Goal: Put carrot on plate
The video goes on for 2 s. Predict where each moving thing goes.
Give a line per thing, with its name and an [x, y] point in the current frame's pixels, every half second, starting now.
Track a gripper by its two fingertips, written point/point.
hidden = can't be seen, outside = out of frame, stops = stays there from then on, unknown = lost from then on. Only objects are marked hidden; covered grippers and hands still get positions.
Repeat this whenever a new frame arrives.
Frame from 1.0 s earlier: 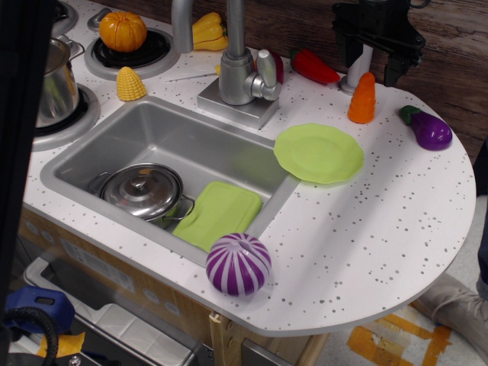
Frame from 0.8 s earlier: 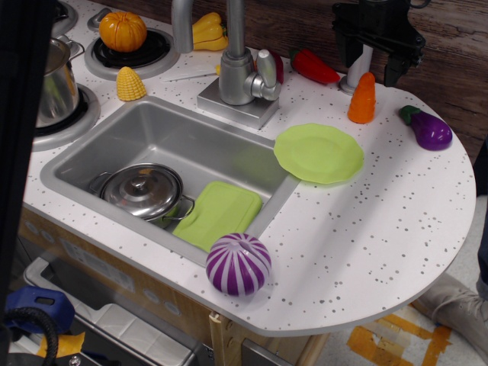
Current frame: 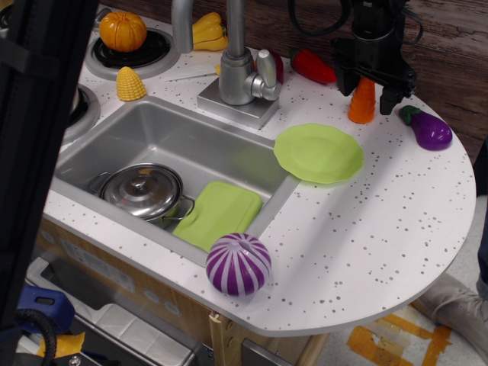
orange toy carrot: [363, 100] [364, 99] [353, 108] [333, 107] [316, 127]
black robot gripper: [345, 95]/[385, 114] [350, 96]/[376, 108] [340, 103]/[364, 115] [320, 101]/[344, 115] [303, 122]/[327, 134]

